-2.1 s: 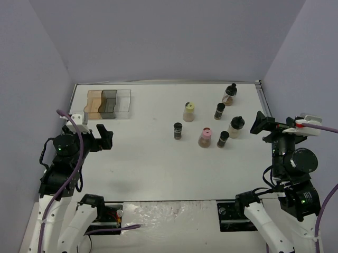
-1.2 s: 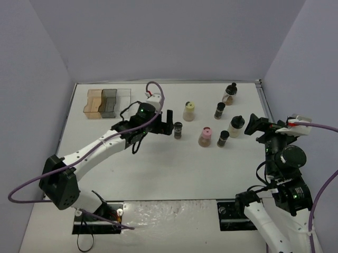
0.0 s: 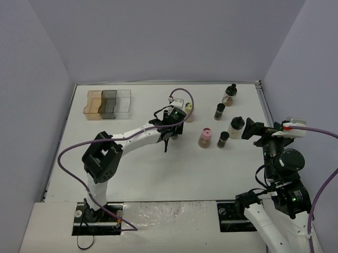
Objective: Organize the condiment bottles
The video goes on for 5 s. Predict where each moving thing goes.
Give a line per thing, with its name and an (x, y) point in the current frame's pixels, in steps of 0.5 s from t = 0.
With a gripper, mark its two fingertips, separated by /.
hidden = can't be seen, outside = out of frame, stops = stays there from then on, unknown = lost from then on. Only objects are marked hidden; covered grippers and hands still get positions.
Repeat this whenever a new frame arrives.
small black-capped spice jar: (175, 130) (115, 94) (92, 89) (93, 93) (95, 96) hidden (95, 96) stops
small black-capped spice jar: (223, 139) (223, 139) (223, 139) (223, 139) (223, 139) (223, 139) (223, 139) (223, 139) (223, 135) (211, 117) (168, 122)
robot's left gripper: (173, 126)/(179, 127) (106, 83)/(112, 81) (90, 84)/(95, 82) (90, 89)/(96, 88) (89, 94)/(101, 91) (96, 93)/(113, 90) (125, 102)/(143, 103) (111, 116)/(131, 118) (109, 115)/(129, 118) (108, 115)/(128, 117) (97, 116)/(118, 116)
robot's right gripper: (249, 118)/(273, 121) (236, 114)/(259, 115) (225, 114)/(247, 113) (226, 114)/(247, 113) (227, 115)/(249, 114) (229, 114)/(250, 115) (220, 126)/(236, 131) (219, 132)/(231, 137) (223, 134)/(229, 136) (215, 104)/(222, 105) (165, 118)/(171, 116)

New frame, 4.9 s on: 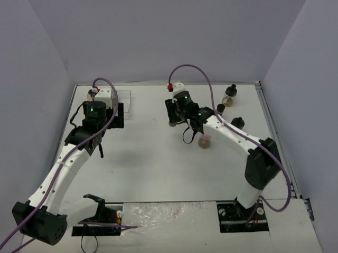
small black-capped spice jar: (172, 118) (166, 125) (164, 128) (164, 129) (164, 129) (157, 126) (109, 101) (90, 98) (91, 100) stops
robot's left gripper: (99, 115)/(120, 116) (101, 116)/(122, 117) (117, 117)/(135, 119) (148, 128)/(165, 131) (155, 125)/(169, 127) (156, 125)/(162, 126) (94, 96)/(100, 94) (87, 102)/(93, 100) (90, 103)/(96, 101) (90, 101)/(97, 99) (84, 102)/(99, 97)
robot's right gripper: (169, 114)/(175, 112) (160, 127)/(165, 125) (160, 130)/(175, 122) (199, 115)/(220, 110) (202, 125)/(222, 121) (202, 126)/(222, 122) (202, 126)/(222, 122) (198, 126)/(218, 122) (198, 127)/(218, 123) (199, 128)/(218, 124) (204, 124)/(223, 121)

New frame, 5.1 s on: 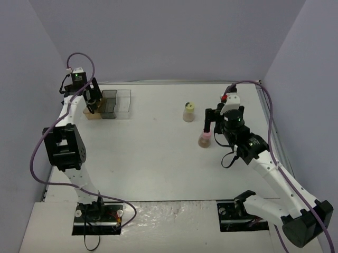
small black-capped spice jar: (219, 111) (219, 111) (219, 111) (215, 107) (191, 108) (160, 129) (162, 131) (162, 131) (162, 131) (162, 131) (153, 126)
robot's left gripper: (82, 101)/(98, 96) (96, 113)/(116, 110) (103, 124)/(122, 124) (103, 124)/(122, 124) (102, 124)/(121, 124) (101, 124)/(120, 123) (103, 123)/(122, 123) (123, 123)/(141, 124) (152, 123)/(170, 126) (155, 132)/(167, 134) (158, 130)/(164, 131)
robot's right gripper: (206, 120)/(226, 118) (214, 102)/(231, 103) (213, 106)/(224, 106) (216, 104)/(222, 104) (179, 97)/(185, 95) (155, 128)/(159, 124) (154, 132)/(162, 125) (173, 117)/(190, 108) (206, 117)/(227, 114) (207, 125)/(227, 121) (207, 126)/(228, 122)

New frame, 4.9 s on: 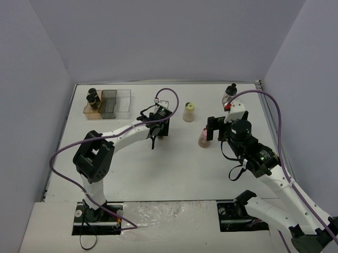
small black-capped spice jar: (161, 131) (120, 108) (90, 104) (88, 104) (91, 107) (91, 108) hidden (91, 108) stops
yellow-capped bottle: (189, 112) (189, 112) (189, 112) (189, 112) (189, 112) (189, 112) (189, 112) (189, 112) (189, 112) (186, 110) (135, 90)
robot's left gripper: (158, 131)/(164, 132) (109, 108)/(116, 106) (85, 106)/(91, 104) (86, 103)/(91, 102) (89, 109)/(95, 107) (85, 110)/(99, 106) (117, 95)/(135, 93) (173, 112)/(188, 118) (181, 104)/(195, 109) (183, 106)/(189, 109) (131, 86)/(138, 86)

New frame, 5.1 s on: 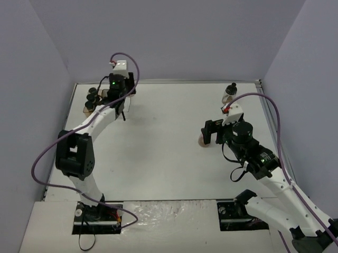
yellow-capped bottle: (128, 87) (110, 94) (110, 96) (110, 97) (110, 97) (110, 97) (110, 97) hidden hidden (110, 97) (110, 97)
pink-capped bottle: (205, 138) (205, 138) (205, 138) (205, 138) (205, 138) (205, 137) (200, 135) (163, 129) (154, 130) stops
robot's left gripper: (125, 84)/(133, 84) (107, 90)/(114, 89) (106, 91)/(113, 90) (108, 92)/(114, 90) (104, 93)/(119, 91) (107, 88)/(124, 86) (107, 99)/(126, 98) (112, 116)/(130, 117) (112, 113)/(130, 113) (134, 120)/(151, 121) (147, 122)/(163, 124)
robot's right gripper: (202, 130)/(222, 124) (200, 129)/(219, 123) (200, 130)/(219, 124) (199, 130)/(218, 124) (196, 132)/(215, 127) (196, 137)/(213, 136) (197, 135)/(205, 134) (156, 131)/(163, 127) (146, 134)/(159, 124) (184, 123)/(202, 117) (199, 129)/(218, 124)

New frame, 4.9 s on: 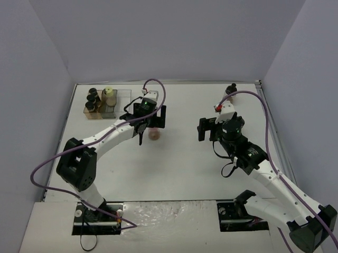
pink-capped bottle: (154, 130) (152, 130) (114, 103) (107, 102) (108, 105) (108, 106) hidden hidden hidden hidden hidden
black-capped white powder bottle: (236, 127) (236, 127) (236, 127) (236, 127) (236, 127) (236, 127) (236, 127) (234, 127) (202, 124) (175, 123) (163, 125)
robot's left gripper: (146, 120)/(164, 122) (149, 128)/(156, 128) (115, 102)/(123, 101) (104, 97)/(112, 95) (105, 102)/(112, 101) (101, 107)/(117, 104) (111, 105)/(130, 104) (117, 120)/(135, 121) (117, 119)/(135, 121) (115, 118)/(133, 119) (116, 117)/(134, 119)
robot's right gripper: (198, 127)/(218, 123) (199, 129)/(218, 125) (199, 129)/(218, 125) (200, 129)/(220, 125) (201, 129)/(220, 125) (203, 128)/(223, 126) (228, 121)/(246, 127) (229, 120)/(244, 125) (223, 118)/(233, 120) (165, 121)/(173, 117) (157, 126)/(171, 116)

